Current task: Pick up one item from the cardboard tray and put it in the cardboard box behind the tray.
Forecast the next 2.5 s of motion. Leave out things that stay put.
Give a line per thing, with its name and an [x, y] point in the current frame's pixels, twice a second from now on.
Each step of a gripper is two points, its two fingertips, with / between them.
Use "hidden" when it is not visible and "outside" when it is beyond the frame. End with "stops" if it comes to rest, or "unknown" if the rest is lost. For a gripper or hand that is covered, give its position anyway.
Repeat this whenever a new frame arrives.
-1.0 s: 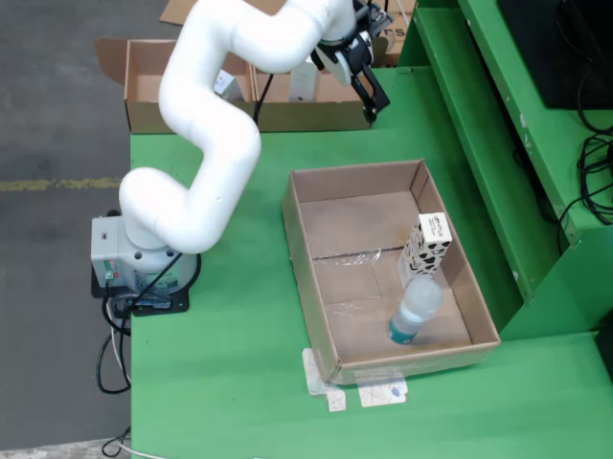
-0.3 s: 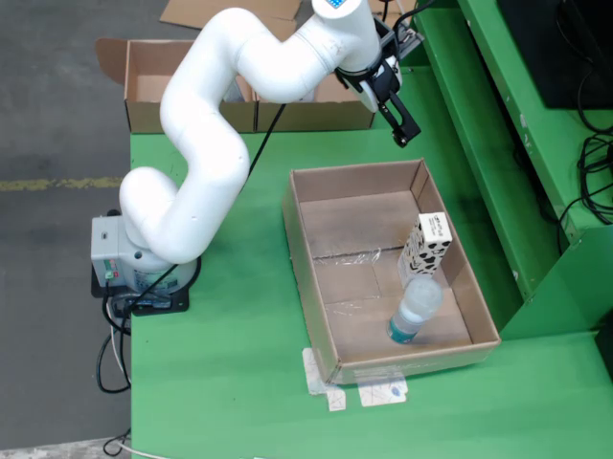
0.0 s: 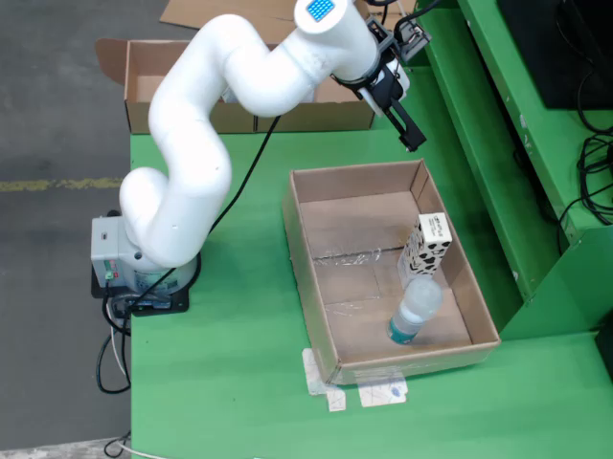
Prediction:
black two-finger gripper: [410, 149]/[422, 141] [397, 172]/[420, 163] [384, 179]/[418, 167] [383, 214]/[404, 208] [370, 249]/[380, 244] [352, 270]/[364, 266]

